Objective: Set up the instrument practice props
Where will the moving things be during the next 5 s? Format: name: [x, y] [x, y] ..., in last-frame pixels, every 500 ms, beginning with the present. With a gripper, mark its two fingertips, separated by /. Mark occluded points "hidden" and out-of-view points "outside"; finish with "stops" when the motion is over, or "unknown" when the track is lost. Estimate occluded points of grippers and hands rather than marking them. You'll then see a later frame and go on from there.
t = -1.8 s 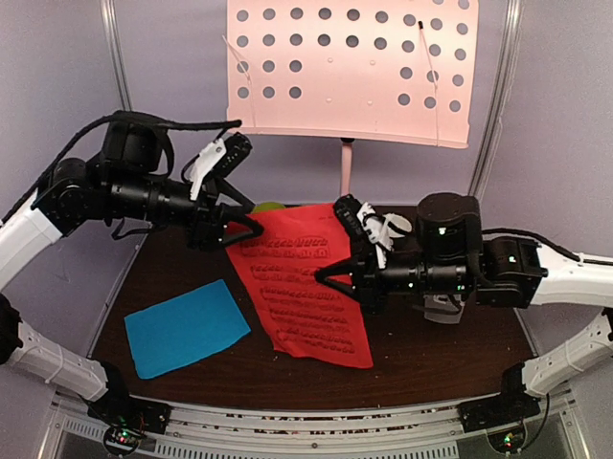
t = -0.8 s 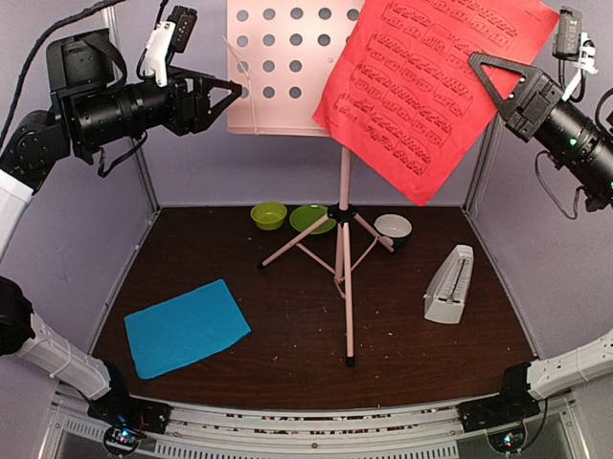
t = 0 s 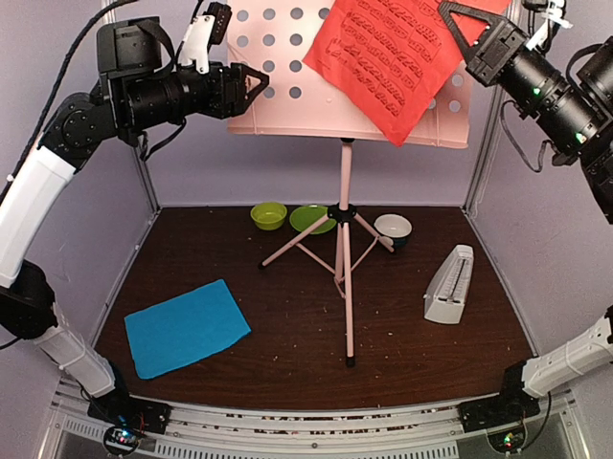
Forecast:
red sheet music: [404, 42] [363, 42] [339, 42] [332, 43] [322, 45] [313, 47] [301, 50] [286, 53] [278, 54] stops
robot's left gripper: [240, 77]/[267, 80] [244, 70]/[261, 71] [233, 74]/[252, 74] [249, 73]/[262, 73] [257, 71]/[259, 71] [263, 72]/[264, 72] [267, 73]/[268, 73] [268, 73]/[269, 74] [266, 72]/[271, 75] [256, 66]/[286, 83] [230, 59]/[272, 82]
robot's right gripper: [443, 5]/[443, 5] outside outside [371, 3]/[372, 3] [371, 2]/[371, 2] [350, 8]/[350, 8] [326, 10]/[337, 5] [316, 9]/outside [320, 2]/outside [316, 8]/outside [331, 7]/outside

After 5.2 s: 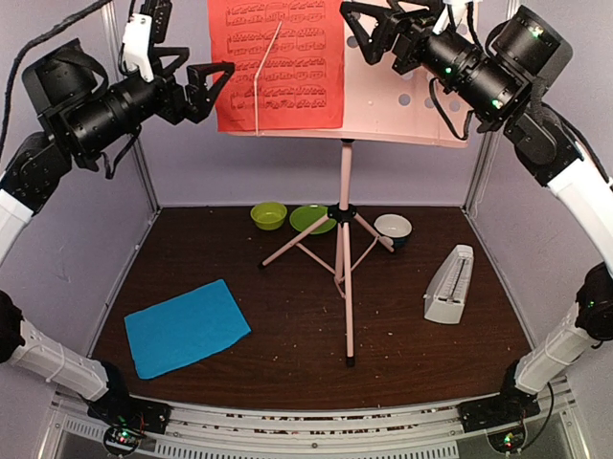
blue sheet music: [185, 329] [185, 329] [185, 329] [185, 329] [185, 329] [185, 329] [186, 330] [197, 336] [226, 339] [247, 342] [268, 345]
robot's left gripper: [191, 54]/[234, 69] [143, 133]/[181, 131] [164, 238]/[194, 241] [217, 316]/[232, 322] [243, 324]/[253, 331] [246, 332]/[252, 337] [247, 336]/[247, 336] [253, 319]/[253, 320] [251, 305]/[251, 305] [233, 279]/[233, 279] [245, 284]/[245, 284]
robot's right gripper: [345, 6]/outside [379, 55]/[414, 45] [379, 177]/[407, 152] [373, 224]/[401, 198] [377, 220]/[407, 198] [378, 220]/[410, 198] [379, 220]/[410, 198] [383, 244]/[411, 215] [379, 272]/[398, 233] [377, 290]/[384, 241] [344, 303]/[342, 244]

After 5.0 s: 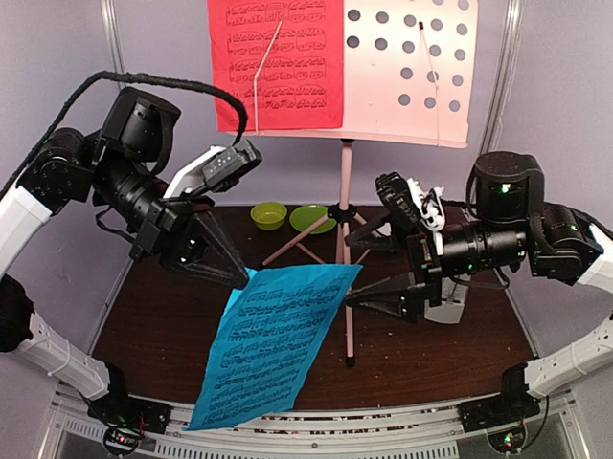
blue sheet music: [268, 345] [262, 348] [255, 355] [270, 339] [327, 252] [392, 193] [423, 169] [405, 183] [359, 209] [323, 263] [329, 284]
robot's left gripper: [246, 283]/[246, 283] [243, 290]/[243, 290] [243, 292]/[243, 292] [253, 289]/[253, 289] [240, 195]/[239, 223] [239, 199]/[245, 229] [297, 184]/[313, 211] [337, 189]/[337, 197] [305, 200]/[305, 200] [283, 272]/[283, 272] [292, 286]/[291, 287]
robot's right gripper: [347, 301]/[346, 243] [315, 318]/[308, 254] [292, 331]/[283, 279] [286, 307]/[286, 306] [418, 196]/[418, 196] [497, 141]/[497, 141] [510, 139]/[509, 139] [514, 151]/[513, 151] [485, 208]/[497, 189] [432, 258]/[450, 215] [365, 288]/[370, 255]

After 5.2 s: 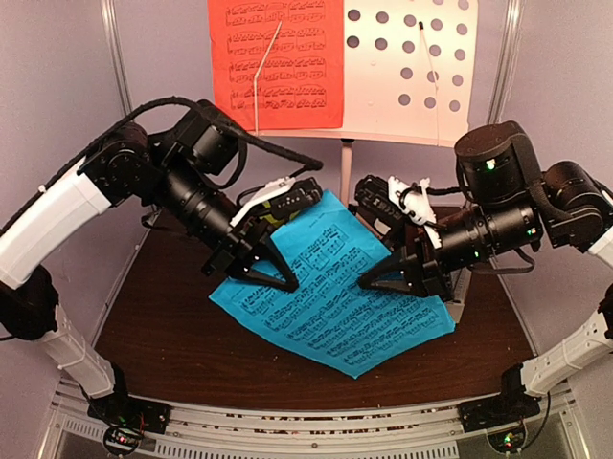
blue sheet music: [334, 290] [361, 251] [404, 170] [425, 127] [410, 93] [362, 58] [334, 56] [330, 60] [330, 62] [333, 61] [338, 57]
robot's left gripper: [295, 287]/[295, 288] [287, 229]/[286, 264] [295, 153]/[303, 181] [359, 130]/[360, 134] [362, 74]/[362, 74] [290, 7]/[290, 7] [284, 20]/[285, 20] [287, 24]/[287, 24] [285, 23]/[285, 23] [289, 26]/[289, 26] [296, 28]/[296, 28]
robot's right gripper: [360, 282]/[361, 268] [379, 251]/[379, 251] [463, 148]/[463, 148] [487, 121]/[487, 120] [494, 97]/[496, 97] [462, 57]/[472, 61] [423, 71]/[440, 75] [407, 18]/[434, 28] [448, 78]/[465, 78] [367, 59]/[377, 60] outside/[426, 9]

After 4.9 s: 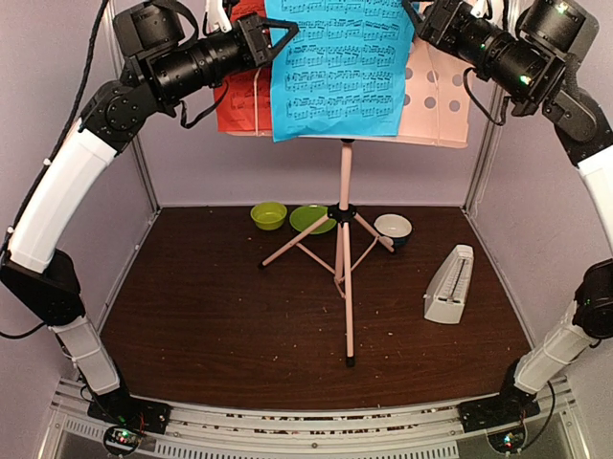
blue sheet music: [338, 57] [337, 55] [331, 55] [330, 55] [338, 55] [368, 58] [391, 57] [409, 60] [415, 63] stops
robot's left gripper: [295, 28]/[295, 28] [290, 24]/[290, 24] [286, 25]/[286, 25] [284, 25]/[284, 25] [290, 23]/[290, 23] [327, 31]/[327, 31] [346, 24]/[346, 24] [359, 30]/[364, 30] [355, 28]/[368, 27] [353, 31]/[375, 33] [298, 60]/[338, 69]
robot's right gripper: [405, 0]/[425, 10] [423, 17]/[448, 27] [419, 47]/[444, 54] [425, 58]/[426, 59] [426, 57]/[427, 57] [423, 55]/[424, 55] [424, 56]/[425, 56] [424, 56]/[425, 56] [422, 55]/[428, 55] [425, 48]/[448, 50] [482, 55]/[512, 65]

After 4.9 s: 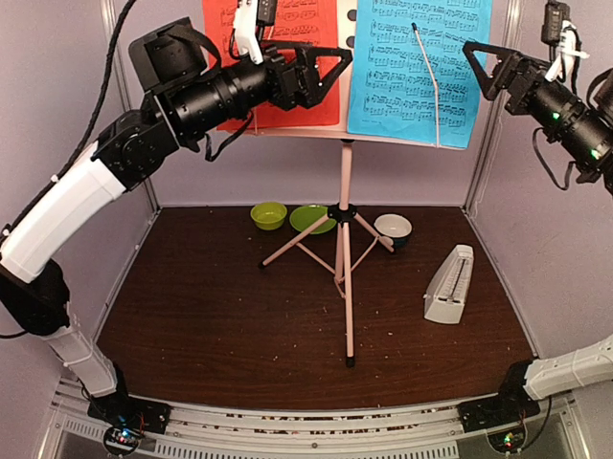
white metronome: [449, 287] [449, 287] [449, 287] [449, 287] [449, 287] [449, 287] [452, 290] [434, 294] [409, 300] [366, 313] [348, 310]
robot's left gripper: [312, 48]/[349, 56] [273, 120]/[315, 127] [250, 170]/[294, 171] [231, 206]/[274, 206] [227, 217]/[269, 217] [214, 217]/[255, 217] [232, 223]/[270, 231] [258, 259]/[285, 281] [296, 294]/[312, 334] [314, 305]/[328, 345] [310, 311]/[322, 346]
robot's right gripper: [466, 46]/[498, 54] [519, 136]/[545, 147] [474, 221]/[512, 226] [454, 242]/[493, 255] [450, 248]/[486, 260] [447, 256]/[475, 265] [452, 258]/[474, 263] [440, 262]/[460, 265] [428, 269]/[443, 269] [380, 274]/[397, 271] [357, 273]/[376, 268]

